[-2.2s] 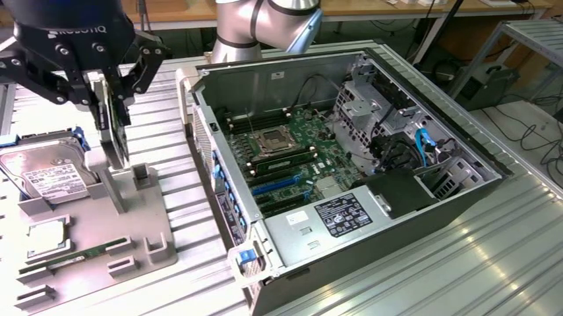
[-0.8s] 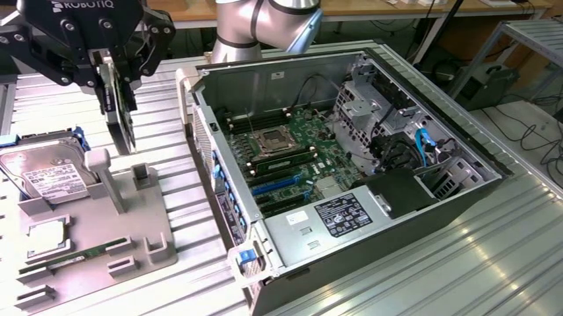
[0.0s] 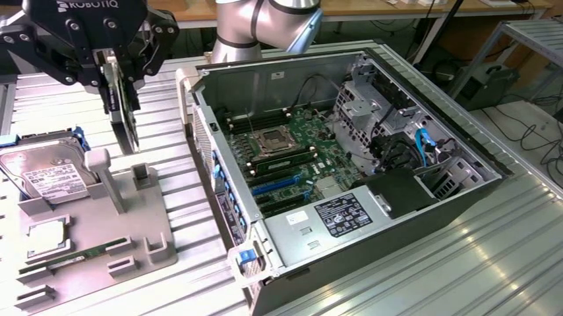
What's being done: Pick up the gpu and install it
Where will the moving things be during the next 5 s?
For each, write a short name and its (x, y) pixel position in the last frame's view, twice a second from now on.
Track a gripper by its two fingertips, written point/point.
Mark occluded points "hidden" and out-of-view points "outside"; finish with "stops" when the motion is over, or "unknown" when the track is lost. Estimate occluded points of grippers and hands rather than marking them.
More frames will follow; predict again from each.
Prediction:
graphics card with fan: (122, 105) (125, 105) (127, 104) (129, 104) (132, 103) (134, 103) (137, 102) (139, 102) (142, 101) (145, 101) (148, 100)
gripper: (133, 106)/(115, 109) (135, 105)/(118, 108) (138, 105)/(120, 108) (140, 105)/(122, 107) (142, 104)/(125, 107) (145, 104)/(127, 107) (147, 104)/(129, 106) (149, 103)/(132, 106) (152, 103)/(135, 105) (155, 102)/(137, 105) (158, 102)/(141, 104)

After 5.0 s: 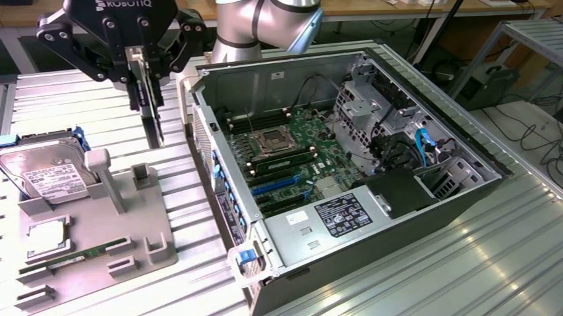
graphics card with fan: (148, 100) (152, 99) (155, 99) (157, 98) (160, 98) (162, 97) (164, 97) (167, 96) (170, 96) stops
gripper: (158, 102)/(141, 104) (160, 102)/(143, 104) (163, 101)/(146, 104) (165, 101)/(148, 103) (167, 100)/(150, 103) (169, 100)/(152, 103) (171, 100)/(155, 102) (174, 99)/(157, 102) (176, 99)/(159, 102) stops

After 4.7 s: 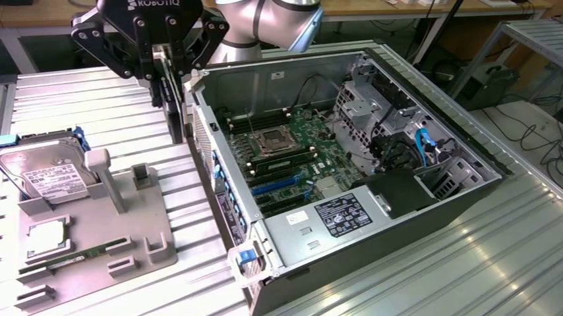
graphics card with fan: (172, 95) (175, 95) (178, 94) (180, 94) (182, 94) (184, 93) (186, 93) (189, 92) (191, 92) (194, 91) (197, 91)
gripper: (178, 99)/(162, 101) (180, 98)/(164, 101) (183, 98)/(167, 101) (184, 98)/(169, 100) (187, 98)/(171, 100) (189, 97)/(173, 100) (191, 97)/(175, 100) (193, 97)/(178, 99) (196, 96)/(180, 99) (198, 96)/(183, 98) (201, 96)/(186, 98)

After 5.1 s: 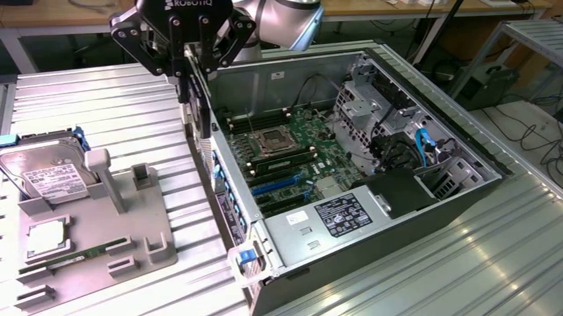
graphics card with fan: (198, 90) (200, 90) (203, 90) (206, 90) (209, 89) (212, 88) (216, 88) (218, 87) (220, 87) (223, 87) (225, 87)
gripper: (202, 96)/(187, 98) (204, 95)/(189, 98) (206, 95)/(191, 98) (208, 94)/(193, 97) (211, 94)/(196, 97) (213, 94)/(199, 97) (216, 93)/(201, 96) (218, 93)/(204, 96) (221, 93)/(206, 96) (223, 92)/(209, 95) (226, 92)/(212, 95)

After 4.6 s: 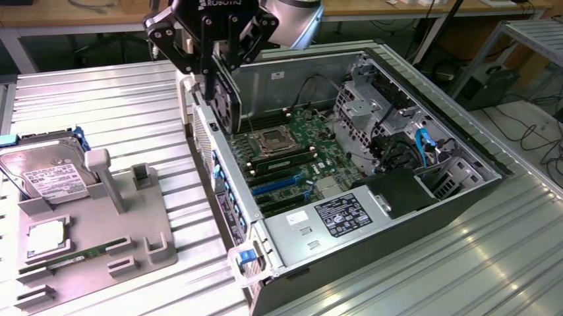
graphics card with fan: (223, 87) (226, 87) (229, 86) (231, 86) (235, 85) (237, 85) (240, 84) (243, 84) (246, 83) (248, 83) (252, 83)
gripper: (224, 92)/(210, 95) (226, 92)/(212, 95) (229, 91)/(215, 94) (231, 91)/(217, 94) (233, 91)/(220, 94) (236, 90)/(223, 93) (239, 90)/(225, 93) (241, 90)/(228, 93) (244, 89)/(231, 92) (247, 89)/(234, 92) (250, 88)/(238, 91)

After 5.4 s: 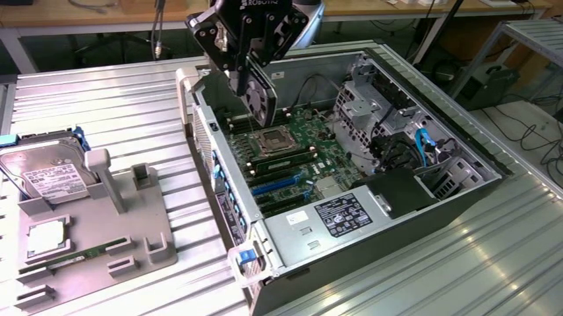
graphics card with fan: (255, 83) (258, 82) (261, 82) (265, 81) (268, 81) (271, 80) (273, 80) (276, 80) (279, 80) (283, 79) (287, 79)
gripper: (252, 88)/(240, 91) (255, 88)/(242, 91) (257, 87)/(245, 91) (262, 87)/(250, 90) (265, 88)/(253, 90) (268, 88)/(256, 90) (270, 87)/(258, 90) (273, 87)/(261, 90) (276, 87)/(264, 89) (279, 87)/(268, 89) (283, 86)/(272, 89)

